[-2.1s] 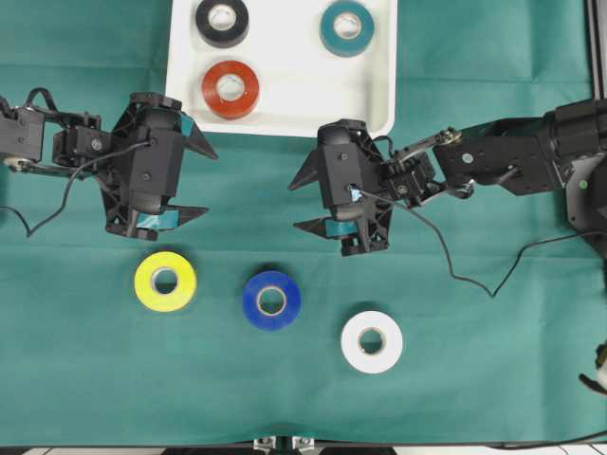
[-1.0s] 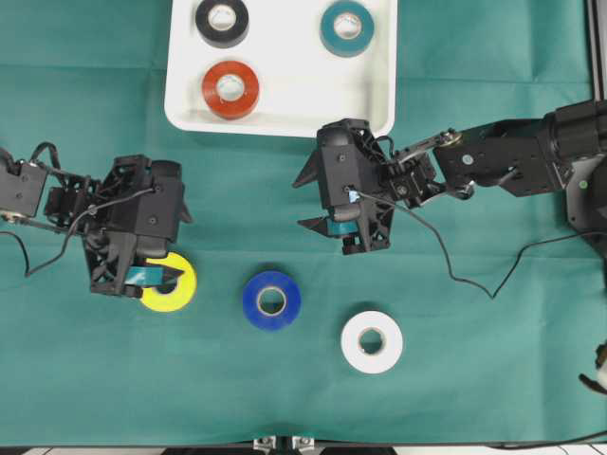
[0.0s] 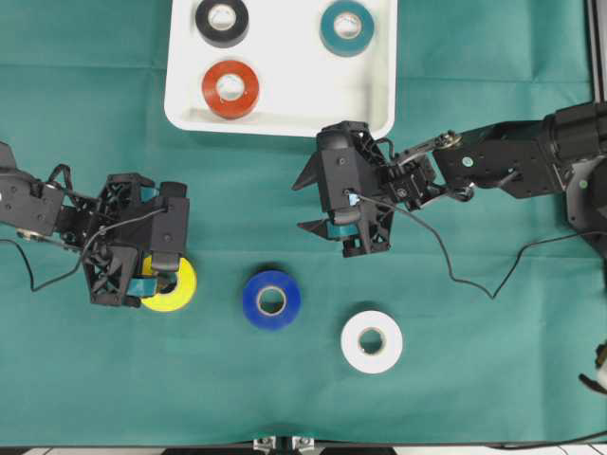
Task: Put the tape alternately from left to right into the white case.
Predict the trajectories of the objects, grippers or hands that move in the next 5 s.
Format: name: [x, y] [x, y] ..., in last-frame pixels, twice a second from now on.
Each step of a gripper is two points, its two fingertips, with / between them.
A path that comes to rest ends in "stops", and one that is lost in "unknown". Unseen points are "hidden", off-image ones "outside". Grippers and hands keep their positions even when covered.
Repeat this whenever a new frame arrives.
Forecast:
yellow tape roll: [165, 282] [164, 280] [172, 280] [181, 255] [207, 178] [244, 112] [263, 93] [277, 82] [292, 72] stops
robot's left gripper: [173, 235]/[166, 282] [171, 257]/[170, 262] [180, 259]/[180, 264] [190, 239]/[189, 244] [216, 155]/[215, 160] [256, 87]/[255, 92] [290, 47]/[290, 52] [293, 50]/[293, 55] [292, 29]/[291, 75] [283, 38]/[282, 85] [269, 104]/[262, 149]

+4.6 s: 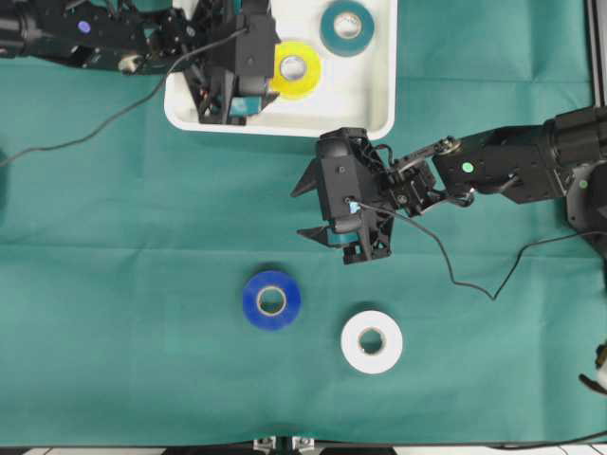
white tape roll: [372, 341] [372, 341] [372, 341] [372, 341] [372, 341] [372, 341] [372, 341] [371, 340] [369, 338] [367, 336] [358, 238]
robot's left gripper: [282, 48]/[280, 94] [265, 112]/[258, 158] [245, 151]/[237, 196] [232, 160]/[226, 204] [232, 160]/[225, 204] [232, 161]/[226, 205] [232, 164]/[227, 208] [238, 167]/[232, 211] stops
robot's right gripper: [302, 237]/[296, 191] [302, 237]/[296, 191] [301, 237]/[296, 191] [301, 236]/[296, 191] [304, 249]/[297, 203] [334, 295]/[327, 249] [366, 341]/[360, 294] [368, 344]/[364, 297] [369, 336]/[366, 298] [362, 327]/[361, 308] [355, 227]/[359, 208]

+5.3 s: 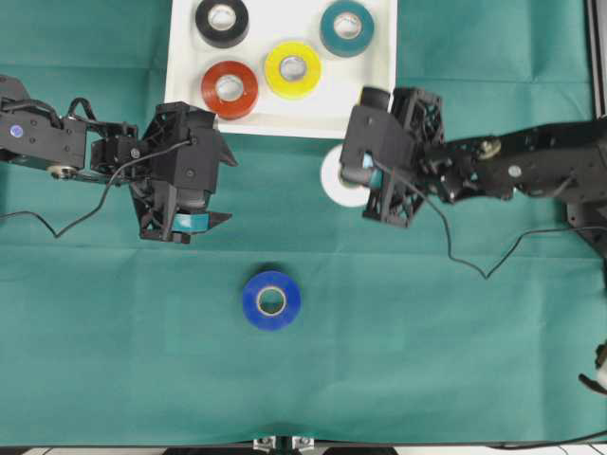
white tape roll: [352, 175] [351, 102] [363, 69] [353, 74] [343, 79] stops
robot's left gripper: [236, 168]/[230, 213] [236, 174]/[229, 219] [235, 175]/[228, 220] [235, 176]/[227, 220] [235, 176]/[227, 220] [234, 176]/[227, 220] [235, 176]/[227, 220] [235, 176]/[227, 220] [235, 180]/[227, 225] [237, 210]/[229, 256] [249, 239]/[239, 284]
robot's right gripper: [349, 162]/[355, 143] [350, 91]/[359, 73] [364, 61]/[375, 45] [358, 66]/[368, 50] [349, 79]/[373, 41] [339, 105]/[359, 67] [331, 146]/[344, 104] [334, 194]/[341, 149] [340, 219]/[345, 173] stops

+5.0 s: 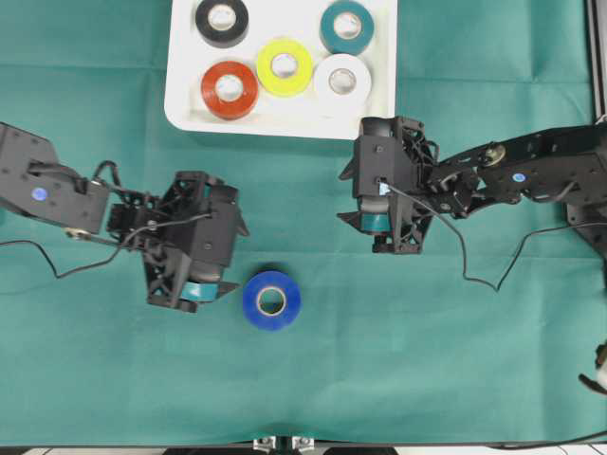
blue tape roll: [271, 300] [271, 300] [271, 300] [271, 300] [269, 298] [265, 299] [259, 292] [257, 243] [259, 168] [264, 96] [273, 47]
robot's left gripper: [249, 239]/[239, 283] [270, 245]/[260, 289] [281, 248]/[272, 291] [285, 251]/[276, 293] [277, 275]/[275, 282] [275, 280]/[273, 285] [270, 279]/[269, 284] [261, 228]/[260, 232] [265, 153]/[265, 158] [265, 72]/[266, 76] [270, 18]/[272, 22]

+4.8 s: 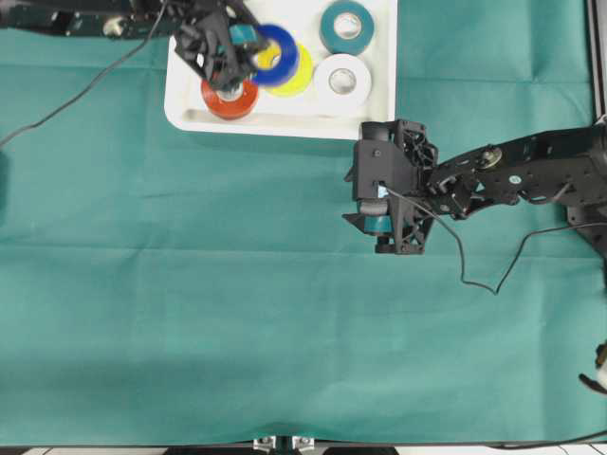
blue tape roll: [268, 56] [280, 31] [277, 21] [277, 15] stops
robot's left gripper: [265, 33]/[267, 38] [279, 7]/[281, 11] outside/[279, 3] outside/[284, 18] [258, 1]/[273, 39] [241, 58]/[249, 98] [240, 110]/[243, 152] [233, 148]/[232, 189] [220, 158]/[217, 199] [213, 158]/[210, 199] [185, 152]/[182, 194]
robot's right gripper: [346, 221]/[351, 176] [346, 221]/[351, 176] [346, 221]/[351, 176] [346, 221]/[351, 176] [346, 221]/[351, 176] [346, 221]/[351, 176] [344, 221]/[349, 176] [344, 221]/[349, 176] [344, 221]/[349, 176] [344, 221]/[349, 176] [360, 215]/[365, 169]

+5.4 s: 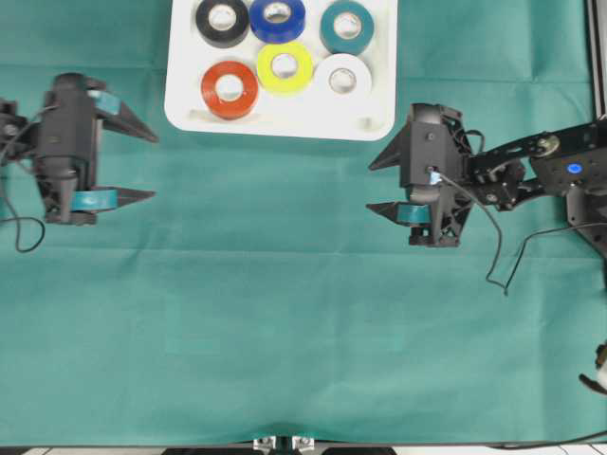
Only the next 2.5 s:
robot's left gripper: [157, 145]/[154, 190] [111, 134]/[108, 181] [69, 128]/[66, 177] [68, 133]/[64, 181] stops
robot's right gripper: [370, 211]/[375, 164] [387, 200]/[393, 153] [420, 183]/[428, 136] [462, 171]/[469, 124] [490, 168]/[497, 122] [493, 166]/[500, 120]

